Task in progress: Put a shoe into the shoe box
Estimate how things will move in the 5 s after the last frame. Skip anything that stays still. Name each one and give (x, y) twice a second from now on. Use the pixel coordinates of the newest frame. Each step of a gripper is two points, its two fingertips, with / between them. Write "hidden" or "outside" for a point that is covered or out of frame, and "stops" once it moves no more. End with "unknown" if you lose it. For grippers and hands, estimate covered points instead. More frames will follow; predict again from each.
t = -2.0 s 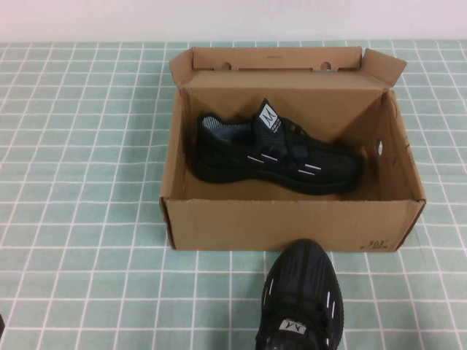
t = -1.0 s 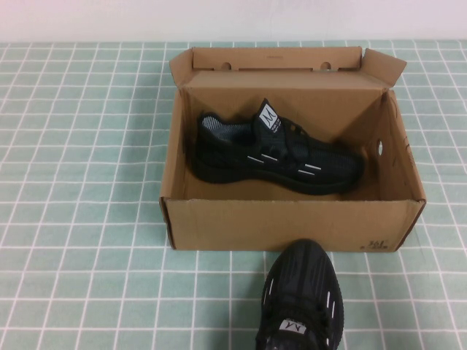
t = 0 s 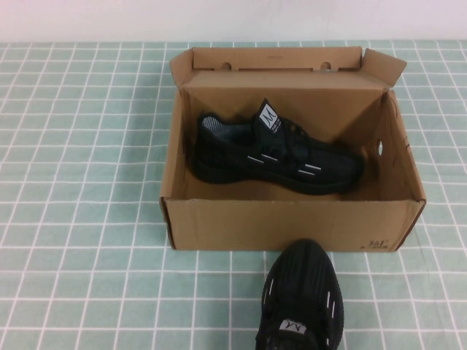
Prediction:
black sneaker with white stripes: (300, 308) (300, 308) (300, 308) (300, 308) (300, 308) (300, 308) hidden hidden hidden hidden (263, 292)
robot's right gripper: outside outside (444, 282)/(444, 282) (333, 336)/(333, 336) (263, 346)/(274, 343) outside outside outside outside outside outside

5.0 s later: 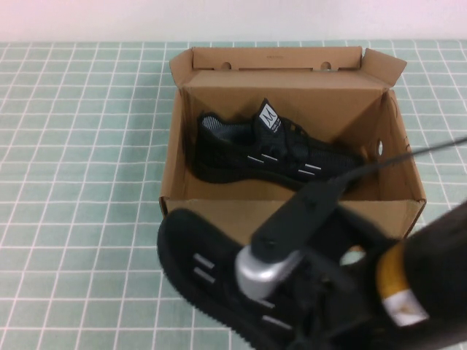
black sneaker with white stripes: (259, 295) (287, 276) (285, 265) (306, 228) (305, 230) (304, 232) (305, 233) (306, 239) (311, 245) stops
robot's left gripper: outside (100, 311)/(100, 311) (195, 248)/(195, 248) (181, 208)/(185, 198) (181, 207)/(190, 159) (200, 182)/(206, 133) (224, 192)/(238, 152) (228, 180)/(232, 171) (232, 187)/(236, 178) (228, 184)/(233, 177) (225, 183)/(230, 175)
robot's right gripper: outside (344, 335)/(344, 334) (342, 312)/(342, 310) (349, 274)/(350, 272) (349, 274)/(349, 273) (349, 274)/(349, 273) (348, 276)/(349, 275) (343, 284)/(349, 275) outside/(384, 277) (423, 230)/outside (356, 198)/(381, 268)

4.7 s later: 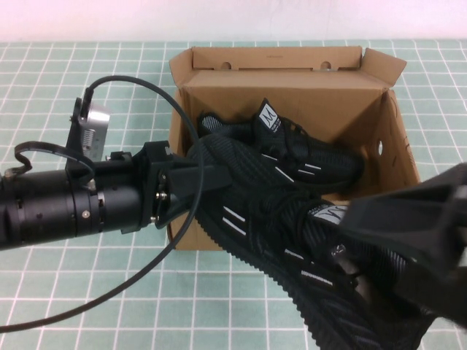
black sneaker with white stripes: (309, 246) (309, 247) (308, 248) (306, 247) (303, 240) (305, 238) (323, 228) (399, 179) (447, 176) (436, 146) (401, 125)
robot's left gripper: (226, 183)/(231, 175) (225, 183)/(230, 175) (225, 183)/(230, 175) (228, 186)/(233, 178) (227, 177)/(231, 169) (228, 177)/(232, 169) (237, 202)/(253, 167) (248, 215)/(262, 186) (256, 193)/(256, 193) (180, 217)/(180, 217) (93, 263)/(94, 264)
robot's right gripper: (352, 226)/(399, 285) (357, 170)/(375, 243) (319, 162)/(336, 231) (284, 155)/(302, 220) (277, 177)/(280, 183) (281, 182)/(281, 183) (285, 177)/(286, 178) (434, 153)/(434, 154) outside outside (383, 111)/(385, 110)

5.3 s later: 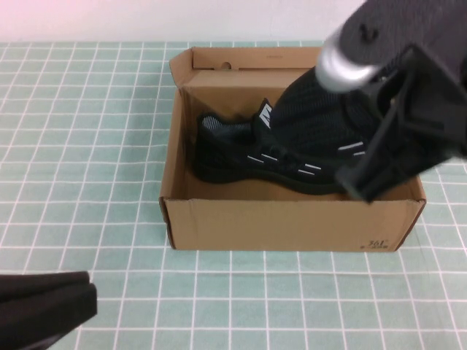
black sneaker with white stripes: (376, 117) (332, 98) (289, 139) (291, 158) (291, 176) (286, 186) (283, 189) (280, 189) stops
robot's left gripper: (91, 290)/(91, 290) (89, 300)/(90, 301) (87, 331)/(87, 332) (84, 328)/(85, 328) (82, 311)/(83, 311) (82, 310)/(82, 310) outside outside outside outside outside
robot's right gripper: (365, 97)/(366, 96) (314, 76)/(315, 76) (257, 119)/(257, 118) (258, 125)/(258, 125) (275, 173)/(275, 173) (272, 182)/(284, 185) (281, 129)/(310, 118) outside outside outside outside

